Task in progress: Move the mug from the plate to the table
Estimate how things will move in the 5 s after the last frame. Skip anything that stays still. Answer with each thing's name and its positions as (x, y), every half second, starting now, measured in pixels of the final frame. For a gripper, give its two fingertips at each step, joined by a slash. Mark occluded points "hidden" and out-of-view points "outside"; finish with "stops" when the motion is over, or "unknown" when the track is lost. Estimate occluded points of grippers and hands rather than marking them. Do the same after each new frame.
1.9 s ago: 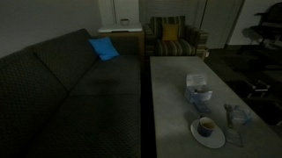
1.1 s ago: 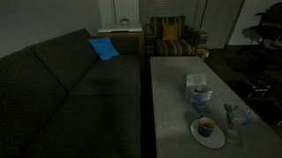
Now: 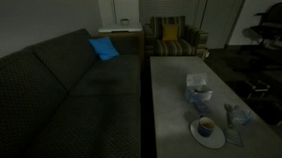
gripper: outside outside outside outside outside (271, 51)/(252, 56) (267, 50)/(248, 55) (251, 60)/(232, 62) (230, 73)/(213, 74) (228, 78)/(209, 77) (216, 93)/(199, 92)

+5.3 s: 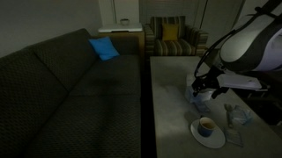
gripper: (212, 97)/(195, 96) (213, 98)/(196, 97) (209, 102)/(192, 102) (207, 104)/(191, 105) (208, 108)/(192, 108) (208, 110)/(191, 110) (208, 102)/(191, 102) (208, 101)/(191, 101) (207, 98)/(191, 99) (203, 96)/(187, 97) (206, 110)/(188, 109)

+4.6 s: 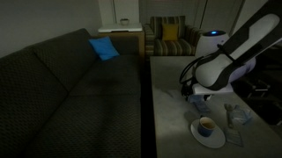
gripper: (204, 99)/(187, 100) (207, 111)/(189, 111) (211, 115)/(192, 115) (207, 117)/(190, 117) (209, 118)/(192, 117) (208, 118)/(192, 117) (205, 117)/(196, 117) (202, 117)/(198, 117) (207, 117)/(195, 117) (205, 117)/(196, 117) (201, 118)/(199, 118)

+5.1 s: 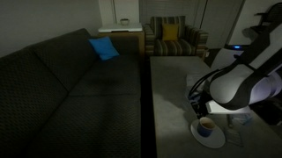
blue mug: (206, 127) (204, 124) (196, 117) (187, 115) (182, 121) (181, 128) (183, 132) (184, 133) (182, 131) (181, 129) (182, 129)
gripper: (201, 118)/(199, 118) (199, 115)/(197, 115) (192, 104)/(189, 105) (182, 105)/(180, 105) (178, 112)/(176, 112) (177, 119)/(175, 119) (178, 122)/(175, 122) (180, 122)/(177, 123) (179, 122)/(177, 122) (178, 119)/(176, 119) (178, 119)/(176, 119)

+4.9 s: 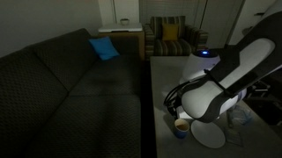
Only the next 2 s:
gripper: (178, 119)/(176, 119) (179, 119)/(176, 119) (182, 120)/(176, 120) (186, 116)/(171, 117) (186, 104)/(169, 105)

